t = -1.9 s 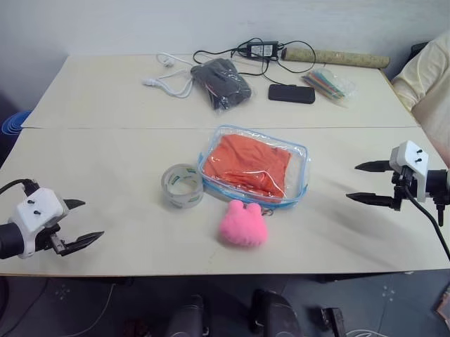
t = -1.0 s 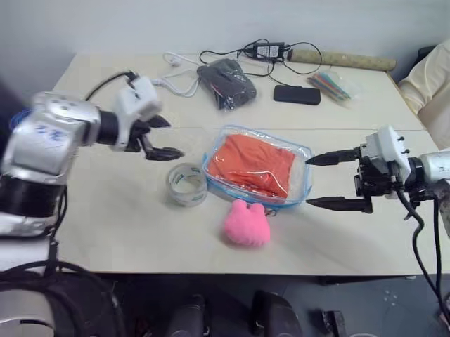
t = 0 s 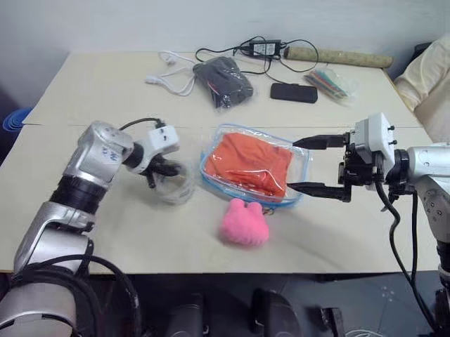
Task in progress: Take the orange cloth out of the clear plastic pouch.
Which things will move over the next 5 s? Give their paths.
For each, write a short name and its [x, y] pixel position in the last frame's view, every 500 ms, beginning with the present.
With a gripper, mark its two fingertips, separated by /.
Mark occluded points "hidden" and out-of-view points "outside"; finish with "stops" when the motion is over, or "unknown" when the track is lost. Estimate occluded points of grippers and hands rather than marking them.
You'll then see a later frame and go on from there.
clear tape roll: [175, 183] [59, 214] [28, 227] hidden [28, 226] [30, 223] [28, 225] [29, 223] [28, 225] stops
clear plastic pouch with blue trim: [255, 166] [253, 166] [252, 166] [253, 166] [255, 166] [258, 167] [244, 171] [216, 173] [213, 173] [210, 173] [209, 173]
orange cloth: [249, 164] [247, 164] [246, 164] [247, 164] [249, 164] [252, 165] [237, 169] [212, 173] [208, 173] [205, 173] [204, 173]
pink plush keychain: [245, 223] [243, 223] [243, 223] [243, 223] [245, 223] [247, 224] [244, 230] [245, 234] [244, 234] [242, 234] [238, 233]
left gripper: [180, 168]/[177, 173] [53, 206]/[50, 211] [14, 222]/[10, 228] [107, 177]/[106, 200] [201, 147]/[198, 179] [219, 161]/[213, 181] [202, 182]/[202, 187] [188, 195]/[187, 202] [212, 205]/[210, 224] [236, 215]/[233, 245] [236, 223]/[234, 243]
right gripper: [292, 145]/[286, 185] [261, 149]/[263, 191] [257, 150]/[261, 191] [277, 160]/[278, 199] [299, 169]/[294, 206] [312, 171]/[302, 208] [306, 175]/[300, 213] [286, 187]/[289, 227] [272, 180]/[277, 216] [259, 173]/[266, 205] [254, 180]/[259, 195]

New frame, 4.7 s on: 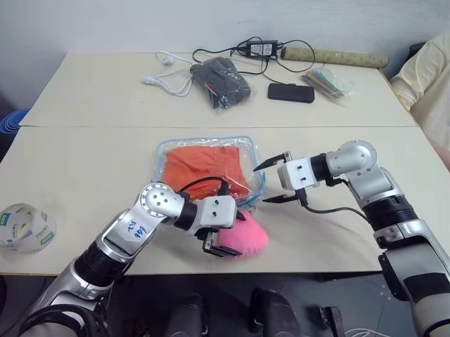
clear plastic pouch with blue trim: [209, 173] [210, 173] [225, 171] [223, 175] [225, 176] [226, 176] [228, 176] [229, 175] [230, 175] [232, 172] [234, 168]
orange cloth: [204, 173] [204, 173] [219, 170] [218, 174] [219, 174] [220, 174] [222, 174] [223, 173] [224, 174] [227, 172] [229, 169]
pink plush keychain: [242, 234] [235, 233] [143, 227] [131, 222] [135, 220] [137, 218] [138, 218] [139, 218] [140, 217] [144, 218] [148, 218]
left gripper: [246, 219]/[243, 254] [229, 226]/[228, 236] [136, 225]/[139, 232] [142, 205]/[145, 221] [166, 186]/[170, 214] [197, 172]/[200, 208] [199, 176]/[201, 208] [201, 181]/[202, 208] [204, 193]/[204, 198] [213, 185]/[213, 188] [219, 176]/[219, 180]
right gripper: [253, 171]/[262, 201] [255, 187]/[257, 191] [271, 190]/[272, 193] [275, 189]/[276, 203] [282, 188]/[283, 214] [286, 187]/[286, 223] [287, 187]/[286, 224] [289, 187]/[287, 224] [286, 189]/[283, 224] [264, 189]/[260, 216] [240, 184]/[235, 202]

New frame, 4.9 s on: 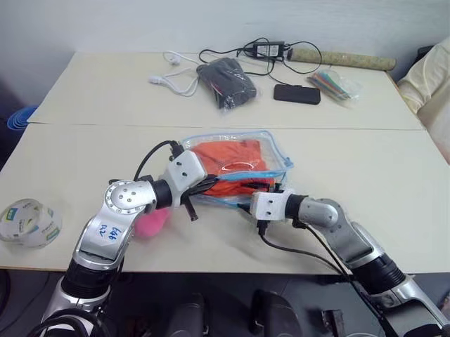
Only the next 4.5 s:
clear tape roll: [30, 223] [29, 225] [27, 227] [27, 227] [27, 227] [27, 227] [30, 226] [27, 229] [29, 227] [21, 235]
orange cloth: [229, 169] [228, 166] [226, 166] [231, 166] [230, 168] [229, 163] [234, 164] [234, 168] [320, 180] [359, 118]
pink plush keychain: [148, 218] [152, 218] [151, 218] [153, 218] [155, 217] [155, 217] [160, 215] [167, 212] [167, 213] [161, 217]
left gripper: [219, 176]/[219, 180] [222, 174]/[222, 178] [220, 177]/[220, 180] [226, 172]/[226, 175] [224, 171]/[225, 175] [222, 171]/[223, 174] [225, 159]/[226, 163] [224, 156]/[225, 159] [215, 173]/[217, 176] [219, 192]/[219, 196]
right gripper: [240, 185]/[236, 204] [240, 179]/[231, 194] [249, 173]/[243, 195] [242, 174]/[234, 193] [229, 176]/[225, 197] [231, 159]/[224, 184] [226, 171]/[227, 176] [232, 175]/[236, 180] [332, 156]/[337, 169] [364, 121]/[364, 126]

